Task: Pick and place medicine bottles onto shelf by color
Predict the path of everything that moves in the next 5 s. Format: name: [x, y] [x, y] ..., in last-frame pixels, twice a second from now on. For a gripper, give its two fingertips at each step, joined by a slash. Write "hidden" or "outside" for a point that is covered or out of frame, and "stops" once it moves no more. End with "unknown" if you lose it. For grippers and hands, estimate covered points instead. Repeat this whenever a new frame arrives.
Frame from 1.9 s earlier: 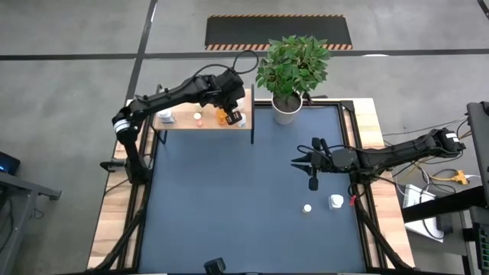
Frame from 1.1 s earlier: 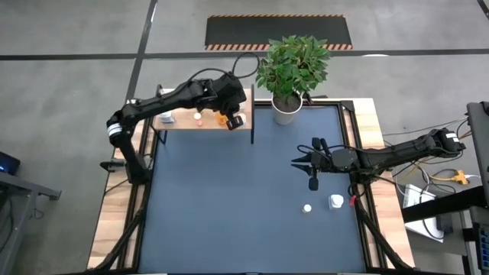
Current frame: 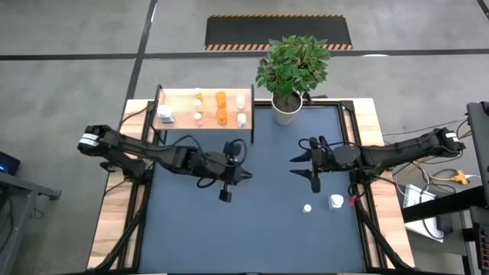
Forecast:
small white-capped medicine bottle: [306, 209] [306, 209] [306, 209] hidden hidden hidden [293, 194] [269, 183] [262, 184] [260, 180] [260, 180]
robot's left gripper: [252, 174]/[252, 174] [239, 166]/[239, 166] [233, 162]/[233, 162] [233, 162]/[233, 162] [234, 163]/[234, 163] [234, 163]/[234, 163] [243, 172]/[243, 172] [239, 191]/[239, 192] stops
robot's right gripper: [289, 170]/[289, 162] [297, 195]/[296, 187] [308, 216]/[308, 208] [306, 213]/[306, 206] [307, 214]/[307, 205] [306, 213]/[306, 205] [294, 195]/[294, 189] [271, 186]/[270, 181] [262, 185]/[261, 179] [259, 182]/[259, 176] [261, 183]/[260, 174]

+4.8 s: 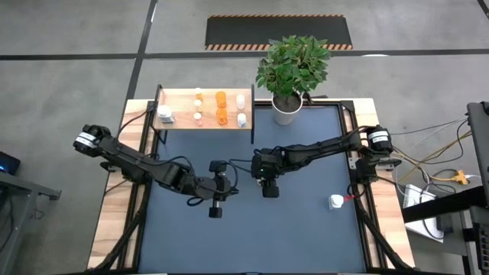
small white-capped medicine bottle: [260, 180] [260, 180] [260, 180] [260, 180] [259, 180] [259, 179] [258, 179] [258, 179] [258, 179] [256, 177] [228, 134]
robot's left gripper: [238, 191]/[238, 192] [242, 191]/[242, 192] [252, 186]/[252, 187] [268, 177]/[269, 186] [265, 176]/[265, 185] [262, 174]/[262, 184] [261, 175]/[261, 185] [260, 172]/[261, 184] [260, 174]/[260, 184] [260, 175]/[260, 181] [239, 141]/[241, 147]
robot's right gripper: [259, 183]/[258, 174] [268, 182]/[267, 173] [270, 176]/[269, 168] [275, 175]/[274, 167] stops

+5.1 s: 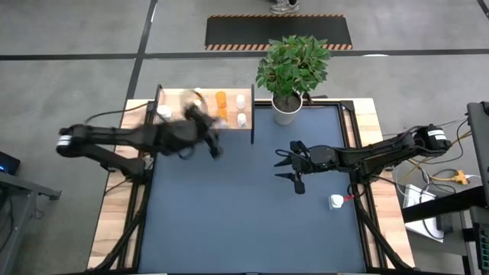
small white-capped medicine bottle: [222, 123] [180, 86] hidden hidden hidden hidden hidden hidden hidden [196, 105] [197, 104]
robot's left gripper: [225, 121]/[229, 127] [181, 80]/[186, 83] [182, 96]/[188, 99] [186, 111]/[191, 113] [187, 114]/[192, 116] [187, 114]/[192, 116] [187, 115]/[192, 117] [187, 116]/[193, 119] [186, 111]/[195, 116] [193, 110]/[200, 117] [201, 115]/[202, 115]

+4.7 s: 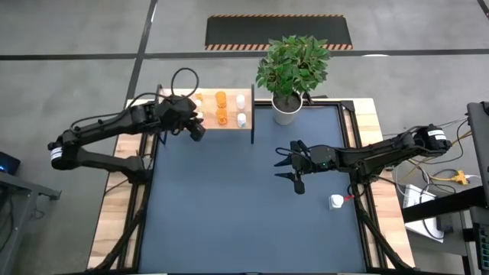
robot's left gripper: [198, 114]/[203, 119] [200, 113]/[200, 113] [198, 115]/[198, 115] [198, 114]/[198, 115] [211, 112]/[211, 112] [207, 114]/[207, 114] [205, 115]/[205, 115] [192, 131]/[192, 131] [189, 126]/[189, 126] stops

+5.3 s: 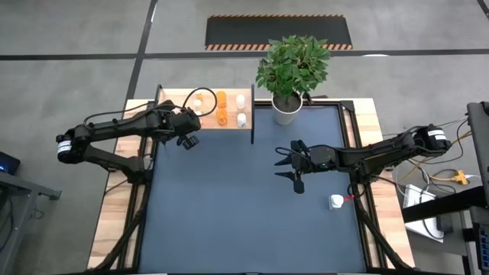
large white medicine bottle: [335, 202] [335, 202] [335, 202] [335, 202] [335, 202] [335, 202] [335, 202] [335, 202] hidden [299, 198] [279, 196]
robot's left gripper: [187, 121]/[187, 121] [196, 125]/[196, 125] [225, 150]/[225, 150] [228, 156]/[228, 156] [228, 154]/[228, 154] [227, 149]/[227, 149] [227, 149]/[227, 149] [227, 149]/[227, 149] [227, 148]/[227, 149] [238, 156]/[238, 156] [251, 168]/[251, 168]
robot's right gripper: [274, 173]/[274, 166] [274, 173]/[274, 166] [272, 175]/[271, 168] [298, 197]/[300, 192] [328, 196]/[337, 190] [337, 204]/[348, 197] [332, 207]/[344, 201] [326, 206]/[335, 201] [323, 205]/[329, 200] [301, 200]/[303, 192] [284, 199]/[283, 190]

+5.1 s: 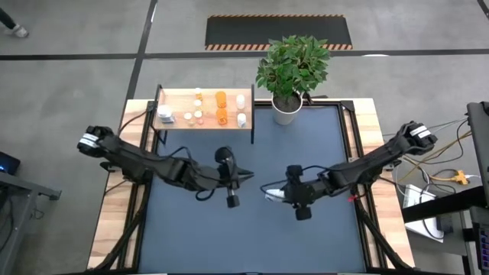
large white medicine bottle: [275, 196] [266, 200] [264, 202] [254, 203] [254, 202] [255, 196] [256, 190] [257, 184] [257, 182] stops
robot's left gripper: [253, 172]/[253, 174] [256, 184]/[258, 195] [253, 194]/[254, 208] [250, 195]/[250, 209] [249, 196]/[249, 206] [248, 192]/[248, 199] [256, 188]/[256, 196] [257, 181]/[258, 189] [254, 177]/[256, 186] stops
robot's right gripper: [282, 201]/[281, 192] [275, 205]/[272, 196] [272, 207]/[269, 198] [261, 208]/[258, 199] [259, 207]/[256, 198] [261, 205]/[257, 188] [277, 196]/[274, 178] [272, 194]/[269, 177] [257, 187]/[256, 170] [256, 185]/[255, 175] [256, 182]/[256, 175]

